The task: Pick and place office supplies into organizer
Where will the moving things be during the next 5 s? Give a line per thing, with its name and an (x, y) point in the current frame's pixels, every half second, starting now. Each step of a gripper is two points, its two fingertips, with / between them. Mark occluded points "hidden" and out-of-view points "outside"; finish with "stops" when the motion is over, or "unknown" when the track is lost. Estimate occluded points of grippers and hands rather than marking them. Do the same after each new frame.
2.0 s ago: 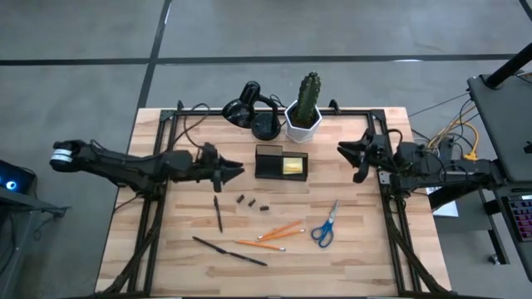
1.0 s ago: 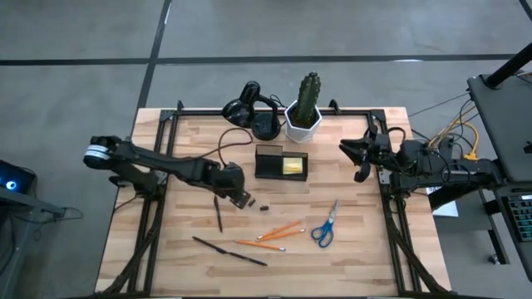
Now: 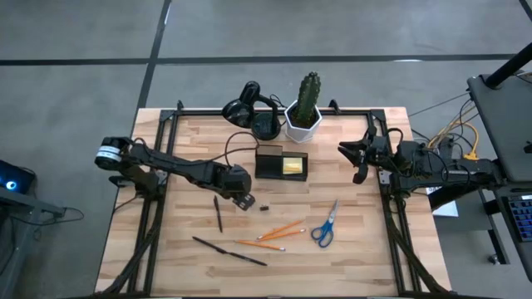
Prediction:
robot's left gripper: (238, 193)/(243, 197) (237, 193)/(242, 197) (238, 196)/(244, 200) (238, 195)/(244, 199) (241, 195)/(241, 196) (242, 195)/(242, 195) (249, 182)/(249, 182) (260, 167)/(260, 167) (266, 162)/(266, 162) (268, 168)/(268, 168) (264, 169)/(264, 169)

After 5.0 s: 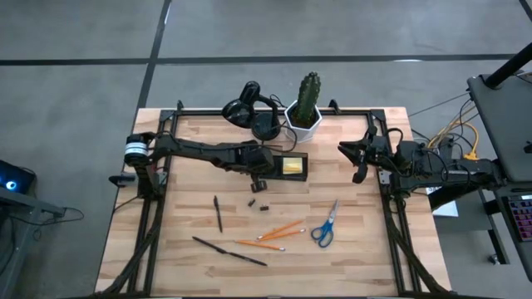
robot's left gripper: (264, 168)/(264, 168) (263, 167)/(263, 167) (263, 167)/(263, 168) (262, 164)/(264, 169) (268, 161)/(270, 166) (265, 181)/(268, 184) (252, 192)/(256, 194) (251, 192)/(255, 195) (252, 194)/(256, 197) stops

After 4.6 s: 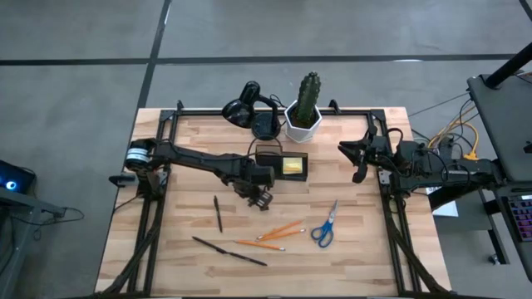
robot's left gripper: (251, 197)/(255, 200) (251, 196)/(255, 199) (250, 199)/(254, 202) (250, 198)/(254, 201) (251, 199)/(255, 201) (251, 199)/(253, 201) (249, 200)/(249, 201) (249, 201)/(249, 201) (254, 193)/(254, 193) (263, 180)/(263, 180) (272, 170)/(272, 170)

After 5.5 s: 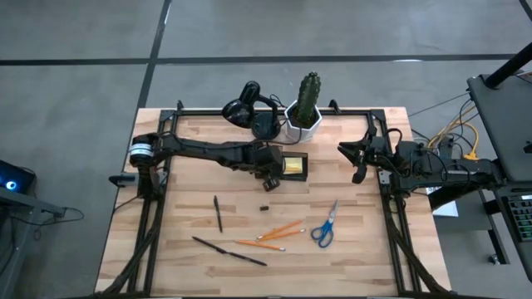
robot's left gripper: (273, 167)/(273, 167) (273, 169)/(273, 169) (273, 168)/(273, 168) (272, 167)/(273, 169) (272, 165)/(274, 169) (274, 193)/(274, 197) (268, 200)/(270, 210) (262, 200)/(264, 210) stops

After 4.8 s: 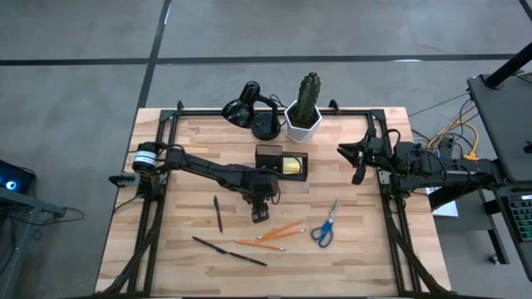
robot's left gripper: (263, 202)/(265, 209) (264, 206)/(264, 206) (265, 201)/(265, 201) (262, 180)/(262, 180) (260, 168)/(260, 168) (264, 168)/(264, 168) (261, 171)/(261, 171) (262, 172)/(262, 172) (262, 176)/(262, 176) stops

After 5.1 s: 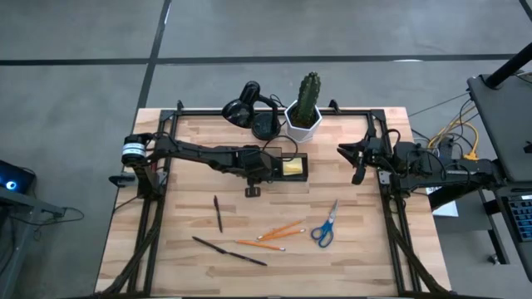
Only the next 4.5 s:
robot's left gripper: (262, 174)/(263, 177) (260, 169)/(260, 177) (261, 166)/(261, 175) (254, 170)/(254, 179) (236, 181)/(239, 189) (219, 199)/(227, 202) (212, 206)/(221, 206) (221, 210)/(230, 207) (216, 212)/(225, 210) (215, 213)/(224, 211)

